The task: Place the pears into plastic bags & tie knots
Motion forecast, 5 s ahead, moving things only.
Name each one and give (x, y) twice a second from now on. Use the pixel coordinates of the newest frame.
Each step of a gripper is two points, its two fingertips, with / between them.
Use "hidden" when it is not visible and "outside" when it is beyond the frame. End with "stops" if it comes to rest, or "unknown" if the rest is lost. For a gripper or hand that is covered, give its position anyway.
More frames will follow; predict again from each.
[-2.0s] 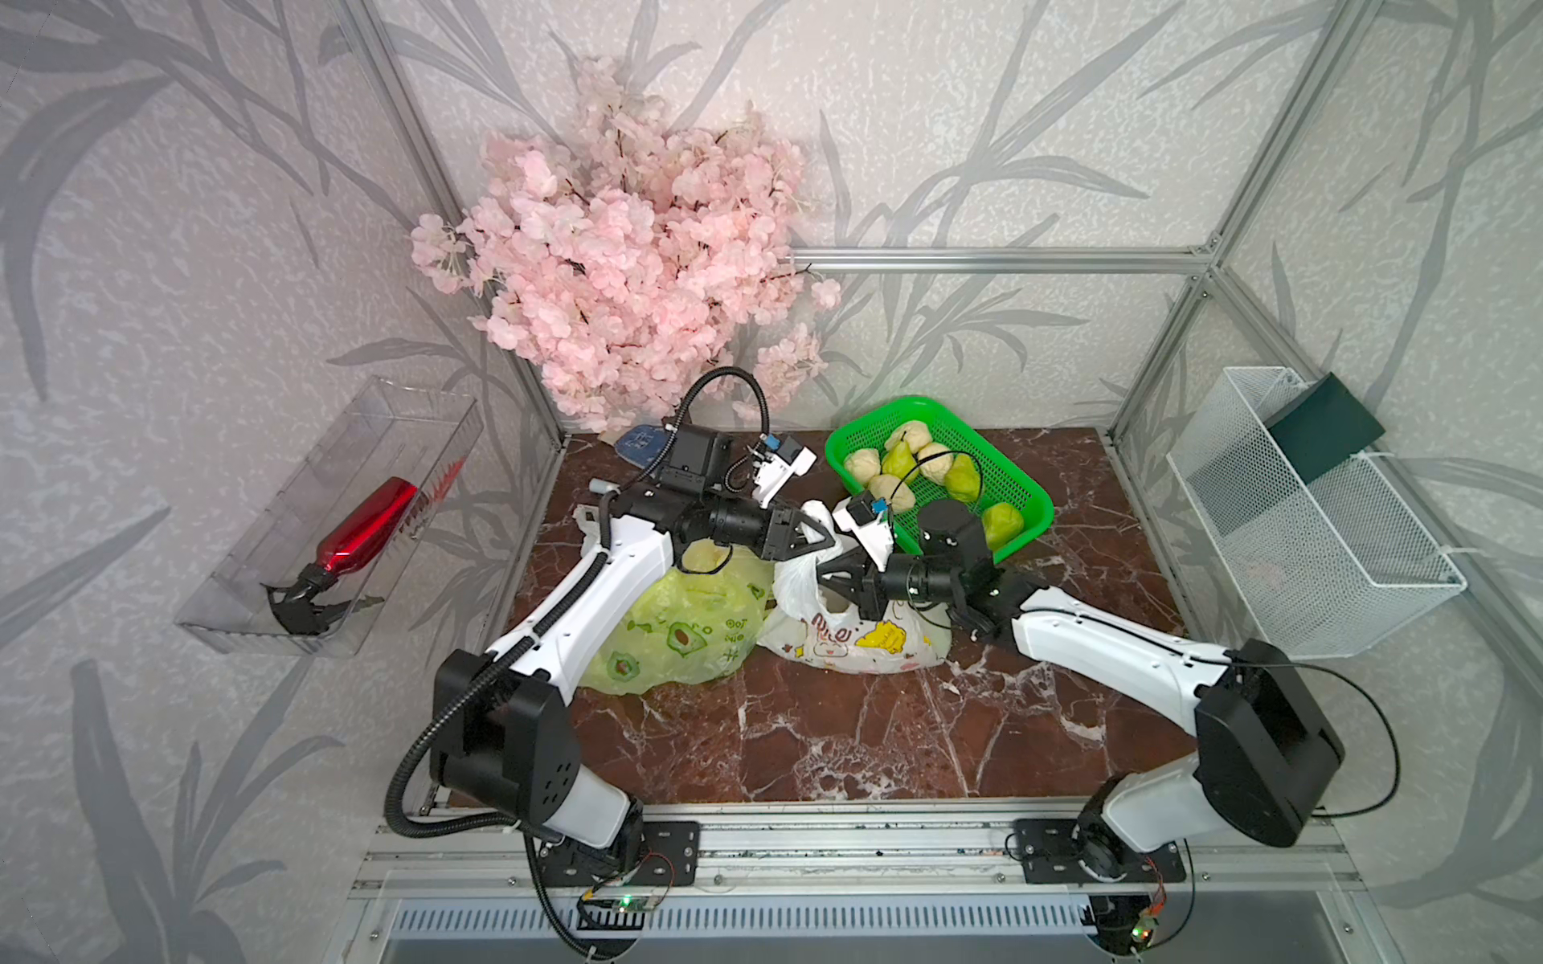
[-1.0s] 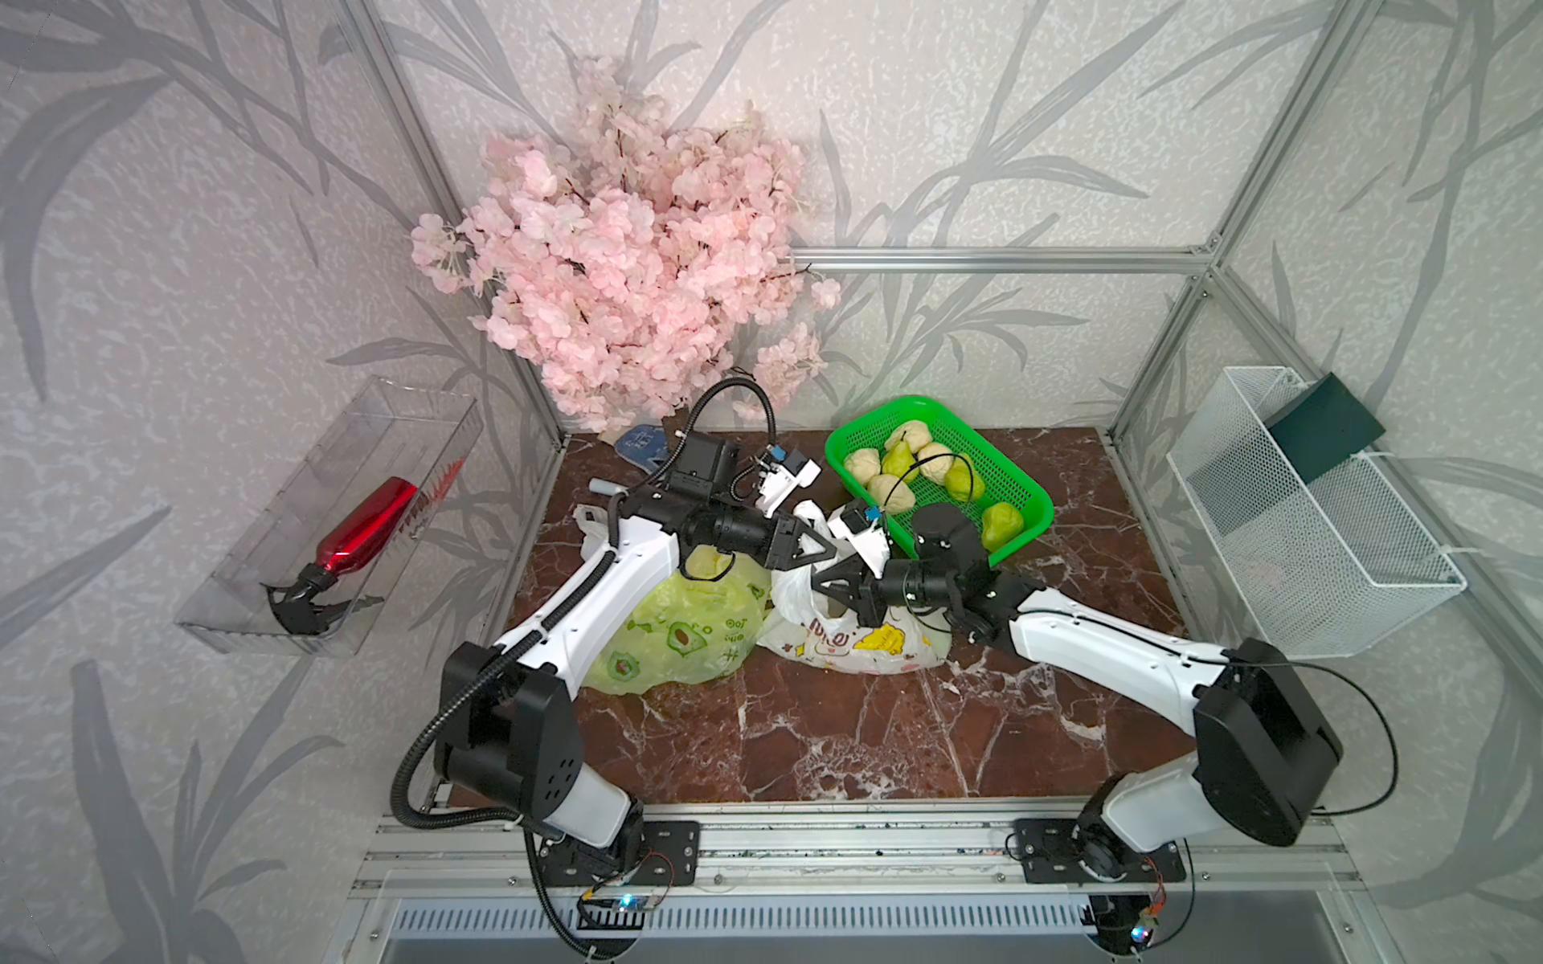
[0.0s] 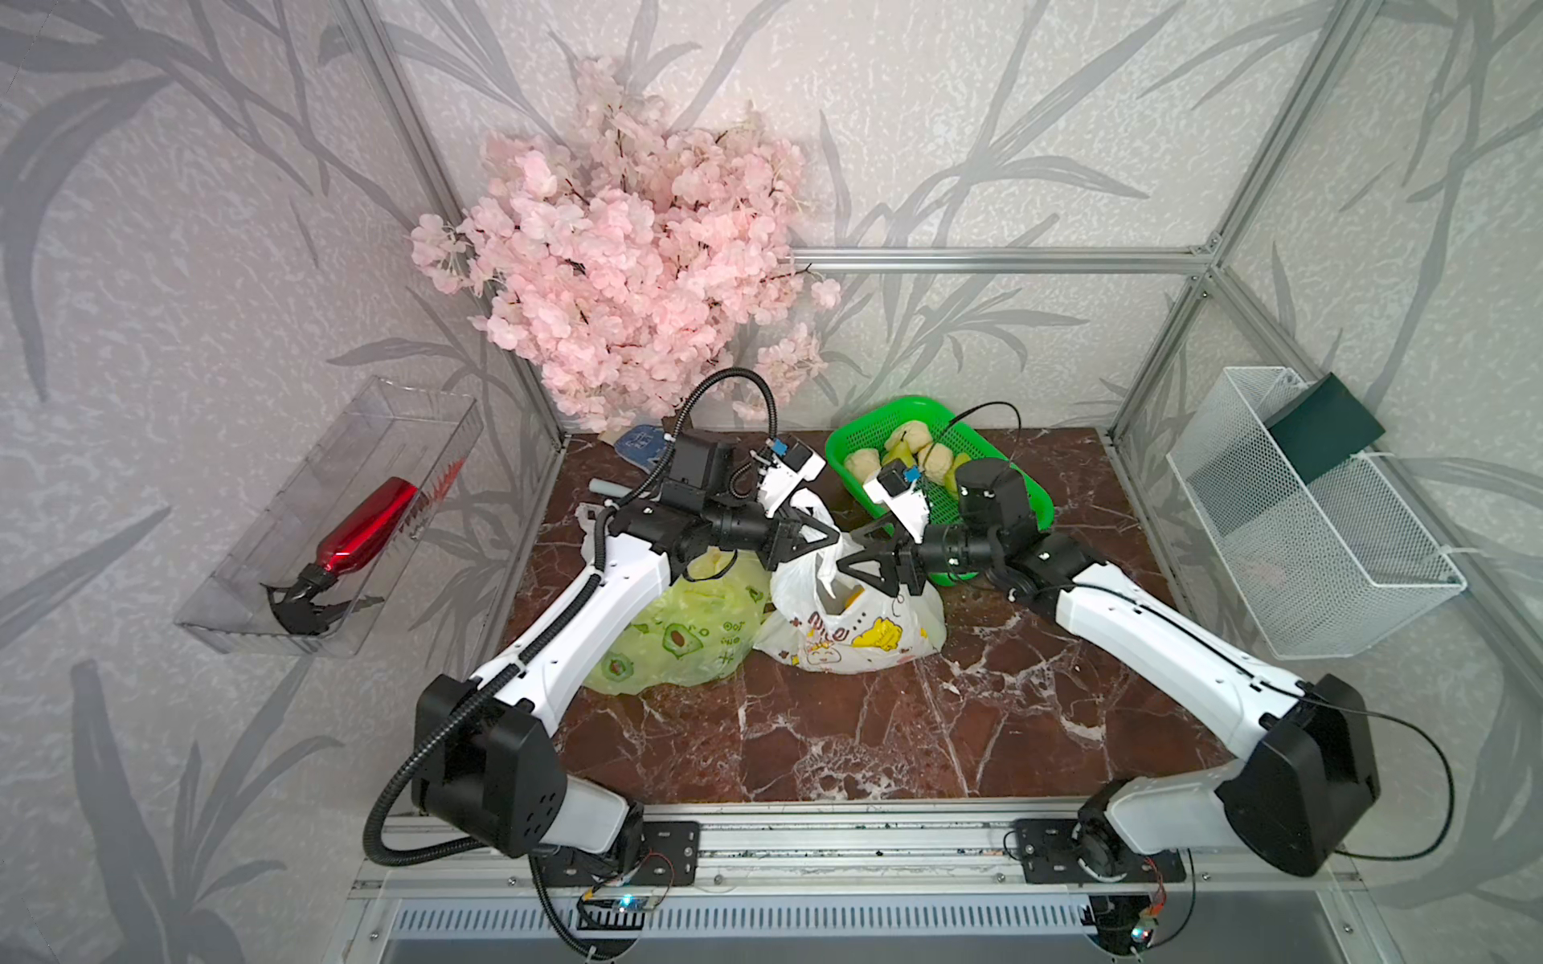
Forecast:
robot's left gripper: (837, 536)/(837, 537) (843, 541)/(843, 542) (802, 547)/(813, 556) (862, 584)/(869, 593) (784, 532)/(797, 541) (820, 530)/(834, 538) (830, 525)/(831, 525) (802, 506)/(803, 506) (807, 506)/(808, 506) (752, 526)/(753, 526) (731, 566)/(733, 566)
robot's right gripper: (838, 567)/(851, 540) (824, 564)/(831, 552) (830, 549)/(831, 547) (831, 524)/(832, 522) (837, 523)/(837, 522) (831, 524)/(832, 523) (831, 525)/(831, 523) (886, 544)/(901, 540) (838, 562)/(861, 554) (925, 559)/(928, 559) (986, 591)/(1006, 594)

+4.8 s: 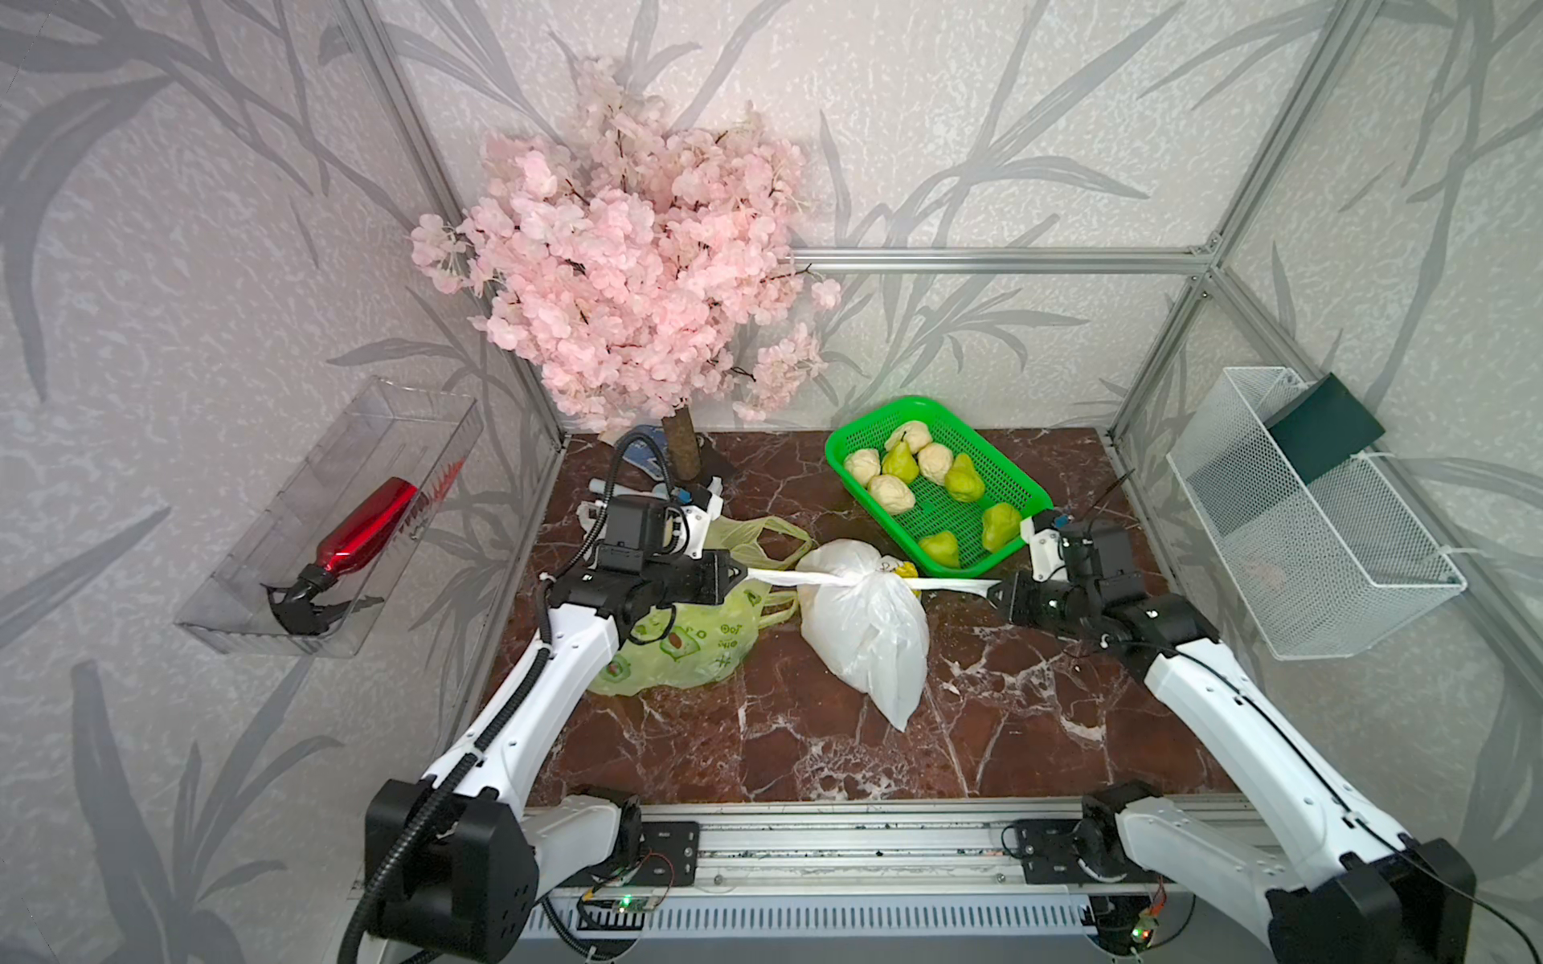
white printed plastic bag: (863, 624) (853, 634) (856, 641) (983, 641) (1049, 635) stops
green avocado-print plastic bag: (682, 615) (682, 615) (682, 615) (682, 615) (682, 615) (682, 615) (675, 615) (699, 593) (756, 590) (793, 596) (803, 589)
robot's left gripper: (739, 569)/(740, 569) (707, 542)/(728, 541) (700, 540)/(720, 539) (691, 530)/(707, 528) (677, 544)/(710, 542) (774, 547)/(805, 567) (771, 566)/(792, 587) (779, 523)/(780, 523) (802, 474)/(803, 475) (810, 486)/(811, 487) (824, 488)/(824, 489)
robot's right gripper: (993, 593)/(995, 594) (876, 605)/(927, 582) (863, 623)/(867, 620) (1015, 620)/(1018, 620) (1057, 584)/(1093, 587) (966, 560)/(1014, 548) (899, 597)/(936, 587) (954, 609)/(992, 607) (907, 509)/(950, 516) (872, 487)/(914, 487) (878, 492)/(908, 490)

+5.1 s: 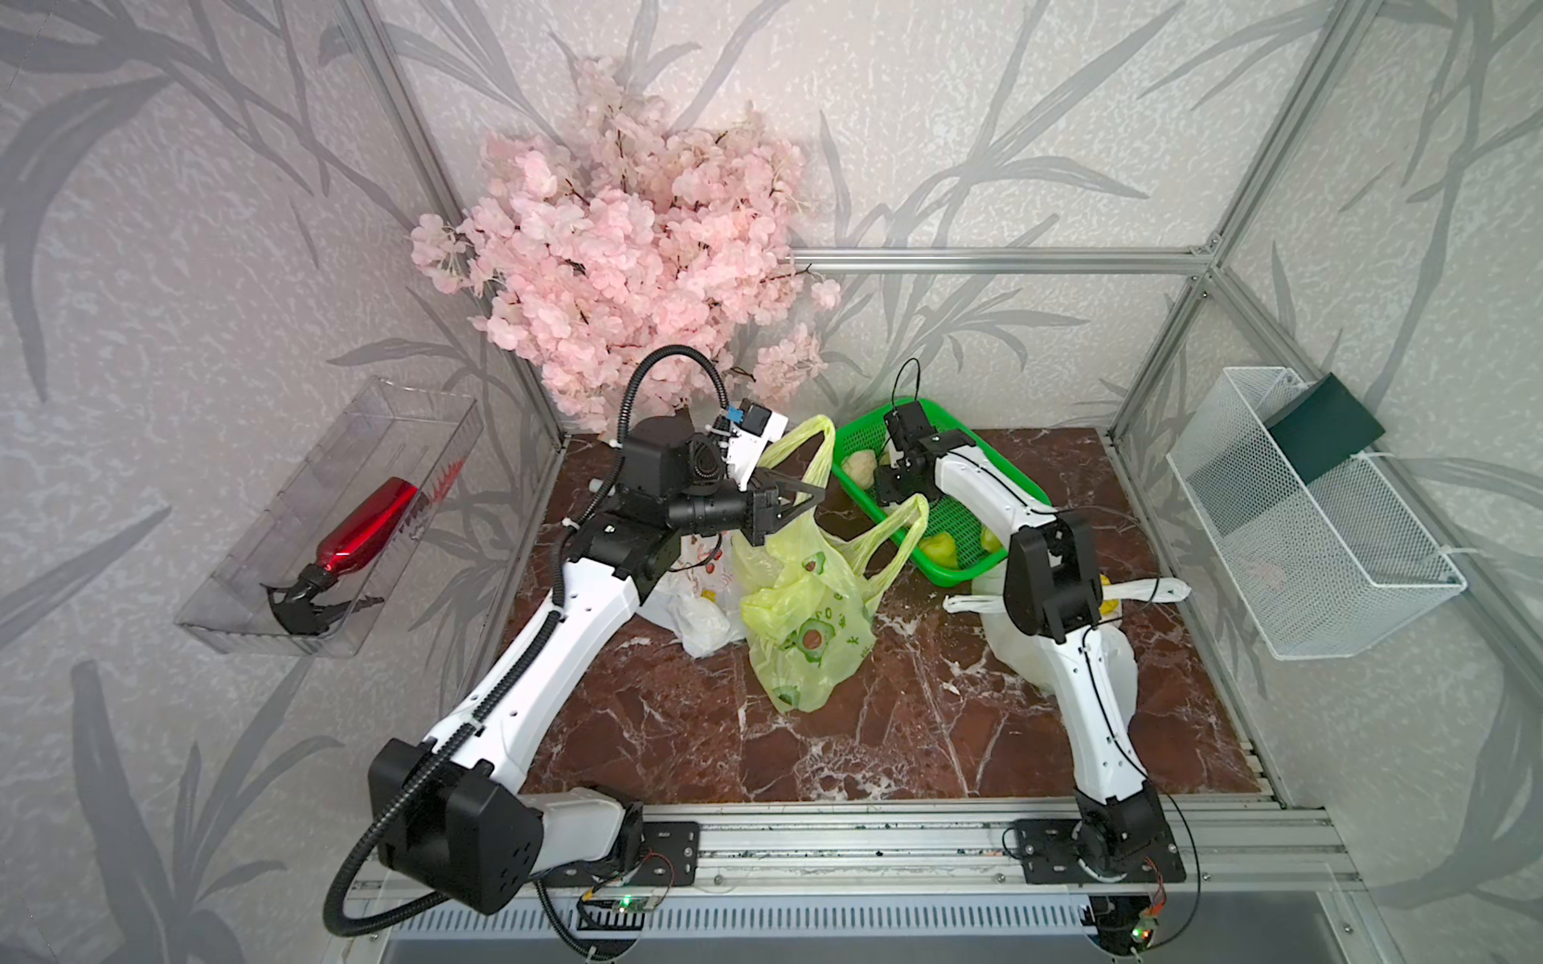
green avocado-print plastic bag: (808, 590) (787, 608) (801, 586) (808, 554) (832, 549) (793, 610) (767, 636) (762, 612) (782, 619) (803, 627) (820, 631)
pale cream pear: hidden (911, 504) hidden hidden hidden hidden (890, 581) hidden hidden hidden hidden
robot's left gripper: (822, 494)/(822, 494) (819, 507)/(819, 508) (869, 483)/(869, 484) (905, 478)/(905, 479) (929, 496)/(930, 497) (858, 501)/(859, 502) (813, 515)/(814, 515) (871, 491)/(872, 491) (864, 481)/(865, 482) (842, 485)/(843, 486) (835, 489)/(836, 490)
robot's right gripper: (879, 496)/(909, 493) (910, 478)/(944, 478) (832, 557)/(853, 560) (813, 536)/(827, 553) (835, 539)/(855, 558) (866, 558)/(898, 559) (822, 568)/(850, 567) (759, 590)/(775, 606) (809, 549)/(839, 551) (789, 570)/(823, 571) (841, 562)/(880, 561)

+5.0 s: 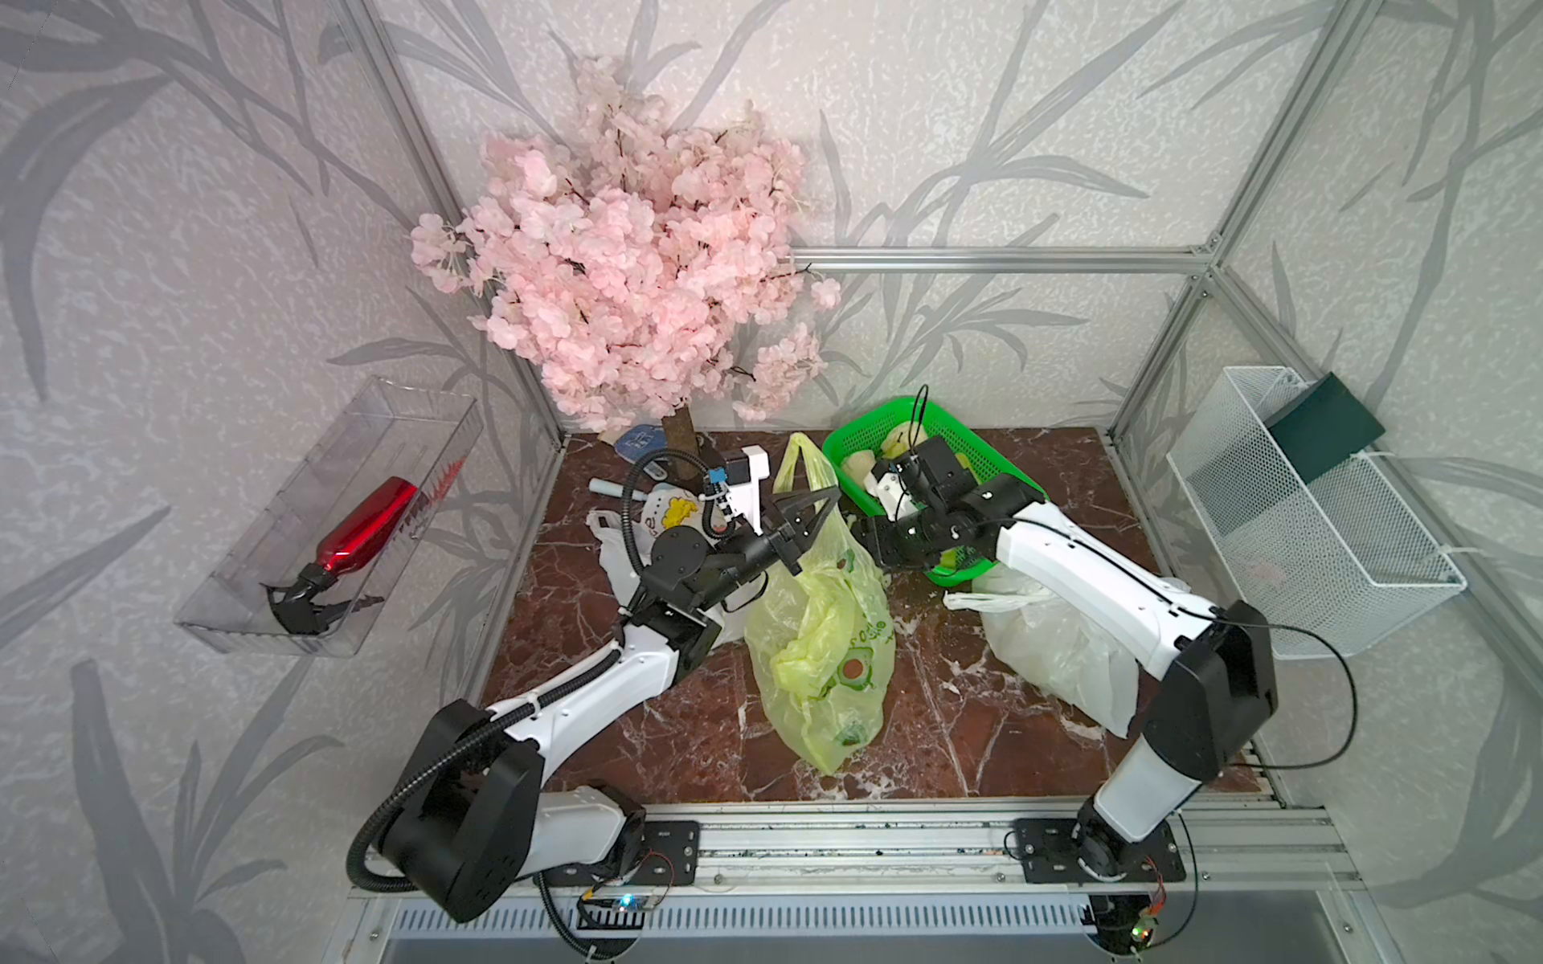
green avocado-print plastic bag: (820, 631) (834, 639) (831, 637) (826, 623) (819, 591) (812, 559) (807, 540) stops
yellow-green pear: (962, 477) hidden hidden hidden hidden hidden (962, 479) (960, 484) (960, 490) (929, 470) (854, 410)
robot's left gripper: (835, 489)/(836, 490) (817, 525)/(817, 526) (813, 529)/(814, 530) (788, 507)/(789, 508) (740, 495)/(741, 496) (723, 507)/(724, 508) (730, 490)/(732, 491) (762, 470)/(763, 470) stops
robot's right gripper: (841, 562)/(880, 562) (874, 538)/(915, 539) (851, 533)/(881, 533) (876, 477)/(878, 477) (926, 431)/(929, 431) (923, 471)/(951, 476) (946, 487)/(984, 498) (940, 481)/(984, 485) (938, 475)/(976, 474) (939, 496)/(967, 496) (852, 412)/(880, 405)

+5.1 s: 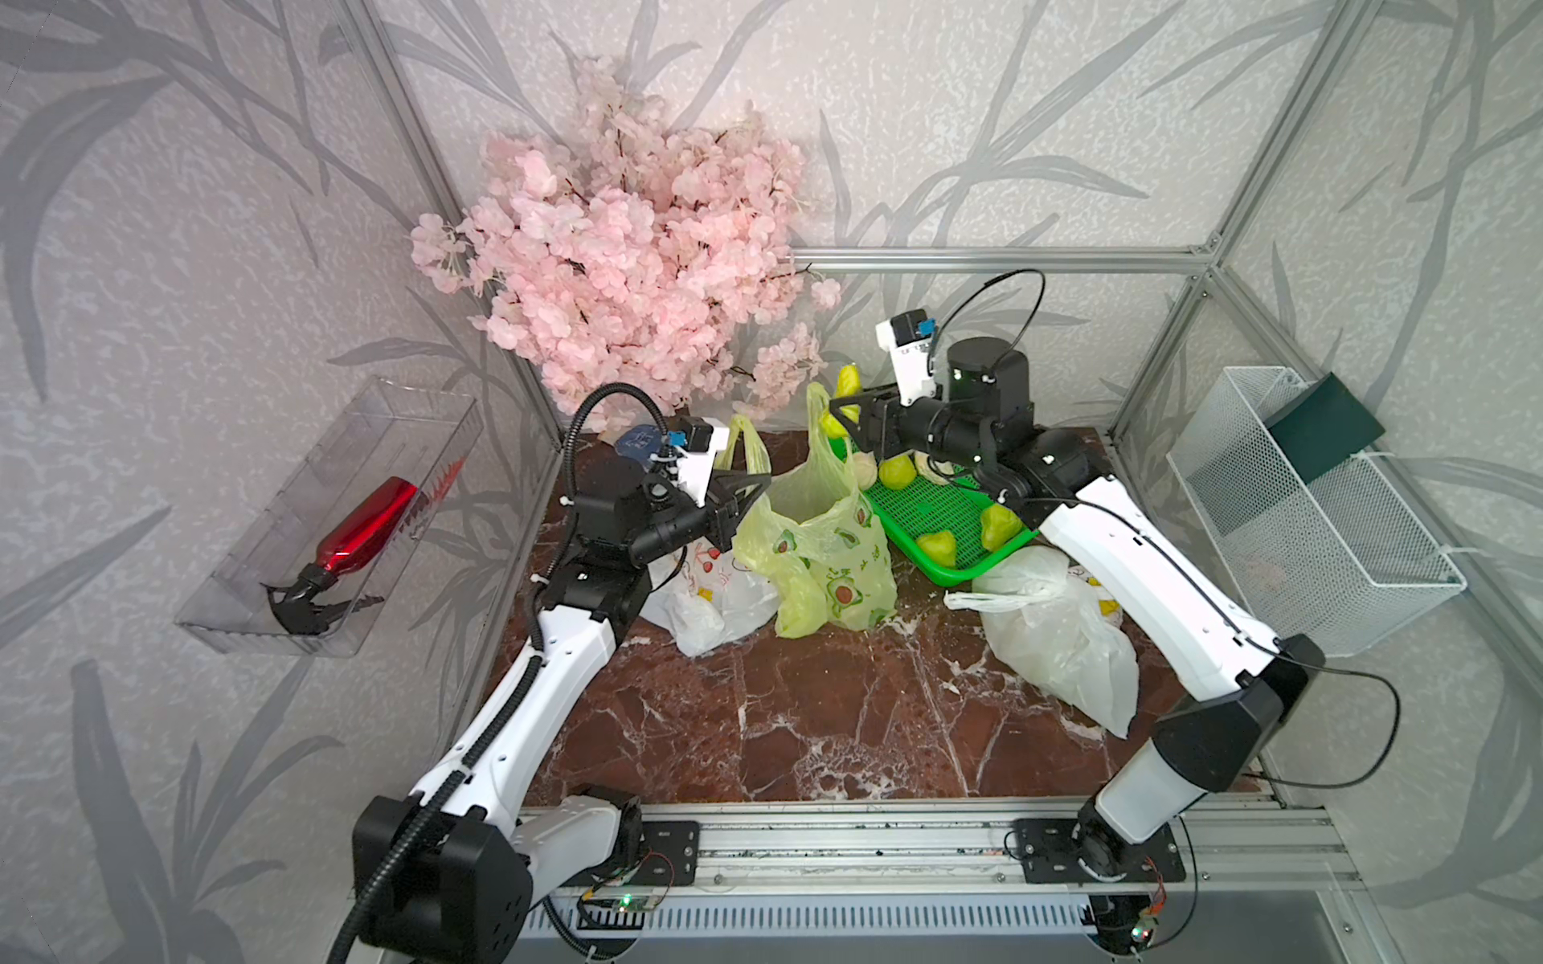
green avocado-print plastic bag: (815, 542) (817, 547) (818, 552) (820, 557) (820, 557) (820, 557) (819, 558) (819, 564) (818, 569) (821, 569) (830, 584)
robot's right gripper: (829, 406)/(856, 397) (809, 554)/(832, 543) (818, 531)/(852, 517) (921, 471)/(955, 478) (969, 509)/(1012, 508) (975, 526)/(1016, 521) (960, 503)/(990, 501) (820, 441)/(850, 428) (799, 555)/(826, 537) (828, 505)/(857, 492) (911, 469)/(935, 478)

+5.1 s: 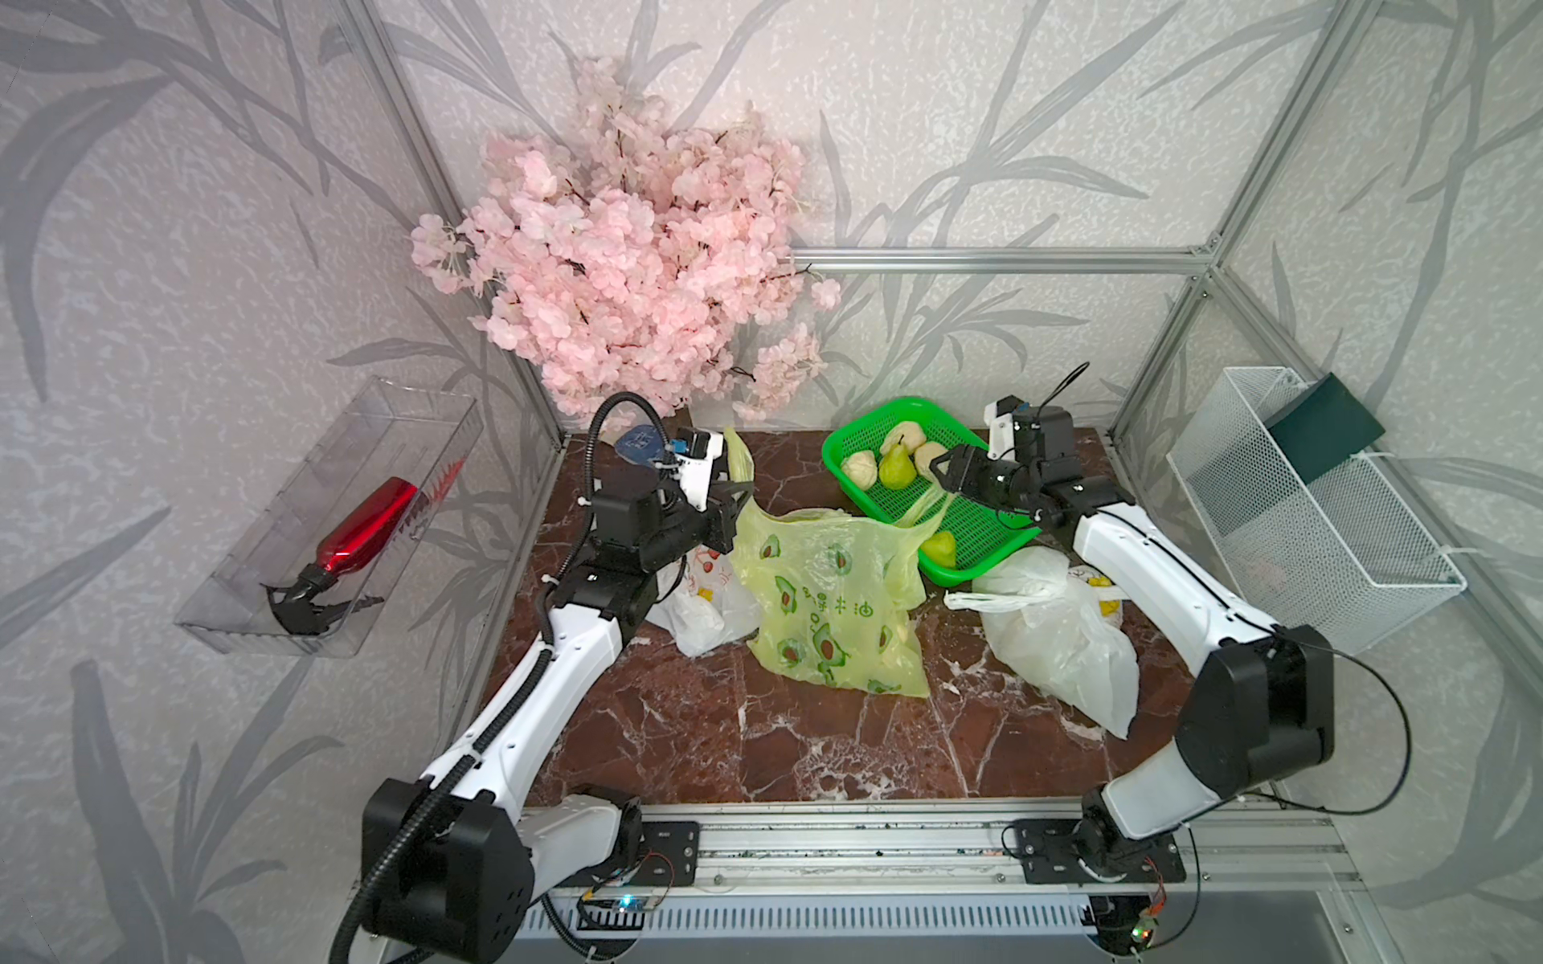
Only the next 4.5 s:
pale cream pear: (933, 460) hidden (933, 460) hidden hidden (950, 475) (917, 428) hidden hidden hidden
robot's left gripper: (750, 486)/(751, 486) (752, 484)/(753, 484) (740, 492)/(741, 493) (760, 467)/(761, 468) (766, 465)/(767, 466) (765, 472)/(766, 472) (766, 476)/(768, 477) (770, 476)/(770, 477) (780, 495)/(781, 496) (788, 506)/(788, 507)
robot's right gripper: (929, 465)/(956, 476) (899, 448)/(929, 460) (920, 411)/(949, 428) (925, 453)/(965, 458) (915, 456)/(950, 458) (928, 469)/(952, 470) (927, 415)/(955, 416) (806, 462)/(828, 452) (796, 569)/(821, 564) (816, 486)/(842, 472)

